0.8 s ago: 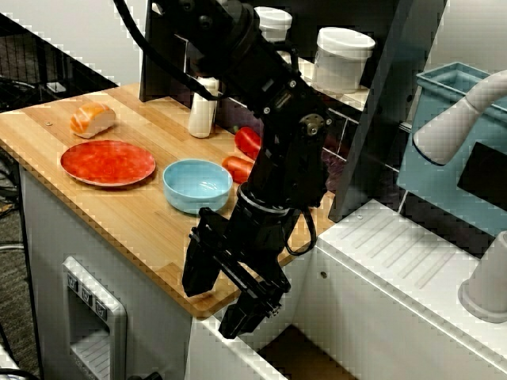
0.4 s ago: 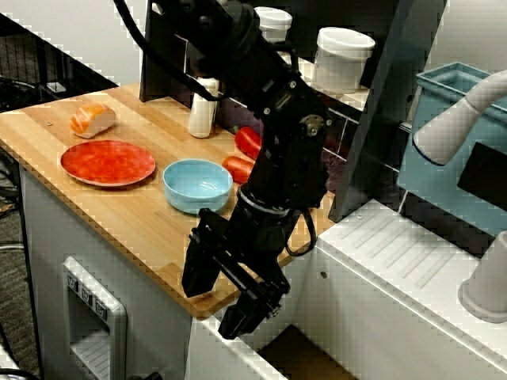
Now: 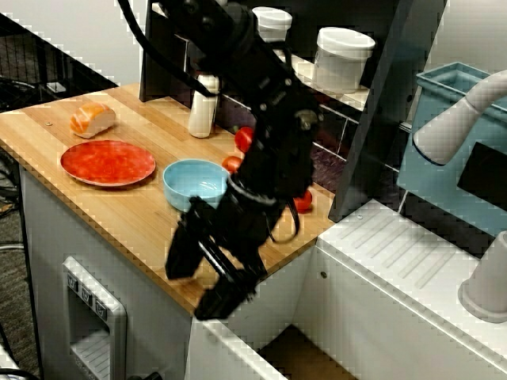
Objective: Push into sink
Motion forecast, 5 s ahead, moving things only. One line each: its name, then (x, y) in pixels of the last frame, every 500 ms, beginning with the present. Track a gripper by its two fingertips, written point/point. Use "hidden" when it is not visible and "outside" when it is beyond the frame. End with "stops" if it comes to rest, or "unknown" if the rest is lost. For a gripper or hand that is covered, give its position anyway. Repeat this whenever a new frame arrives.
light blue bowl: (197, 186) (197, 186) (197, 186) (197, 186) (197, 186) (212, 191) (216, 193) (216, 193) (218, 194) (223, 198) (242, 210)
black robot gripper: (177, 275)/(204, 316) (157, 181)/(186, 210) (146, 132)/(175, 155) (145, 130)/(178, 150) (156, 154)/(191, 175) (172, 171)/(205, 194) (175, 175)/(206, 197) (177, 178)/(208, 200) (181, 182)/(213, 205) (187, 190)/(221, 211) (203, 205)/(238, 223)

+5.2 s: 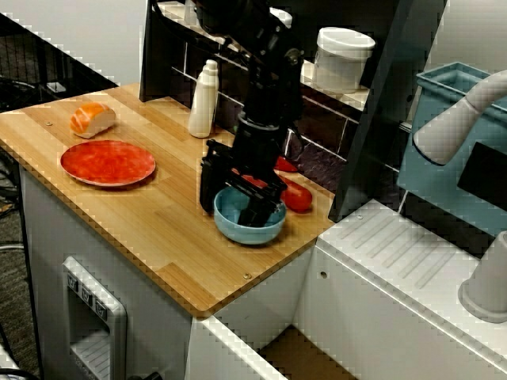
light blue bowl: (250, 215) (271, 231) (285, 246) (285, 357) (321, 371) (335, 377) stops
black robot gripper: (210, 211)/(245, 228) (228, 228)/(263, 244) (238, 241)/(275, 260) (257, 260)/(287, 289) (261, 264)/(291, 294) stops

